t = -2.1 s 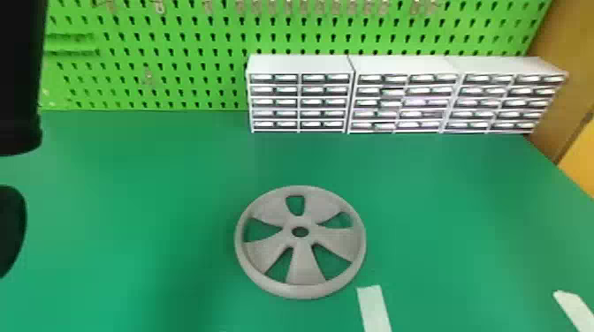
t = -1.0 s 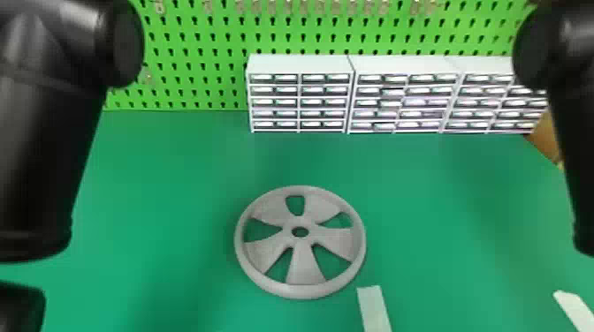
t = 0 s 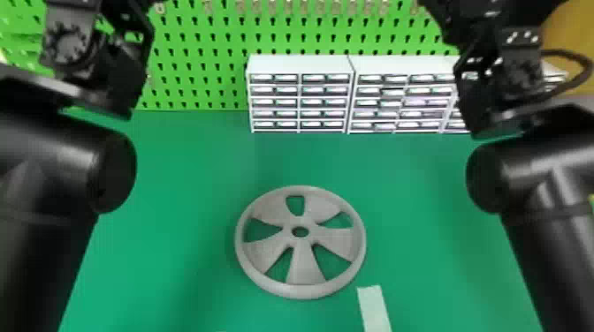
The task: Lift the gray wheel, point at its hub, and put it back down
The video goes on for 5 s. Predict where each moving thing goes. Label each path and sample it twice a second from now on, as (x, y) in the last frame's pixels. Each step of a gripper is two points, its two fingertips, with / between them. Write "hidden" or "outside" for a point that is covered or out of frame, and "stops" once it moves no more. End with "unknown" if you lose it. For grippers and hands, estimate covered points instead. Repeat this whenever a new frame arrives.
robot's left gripper: outside outside (151, 23)/(222, 37) (151, 69)/(212, 79) (158, 105)/(212, 111) (156, 114)/(209, 120) (150, 107)/(205, 113) (153, 100)/(207, 107) (155, 103)/(209, 111) (157, 99)/(211, 106) (161, 96)/(215, 105)
robot's right gripper: outside (420, 8)/(493, 7) (407, 63)/(471, 64) (393, 102)/(448, 104) (390, 125)/(442, 126) (388, 131)/(439, 131) (389, 128)/(441, 128) (402, 126)/(455, 127) (406, 130)/(459, 132) (404, 125)/(457, 128) (402, 122)/(455, 125)

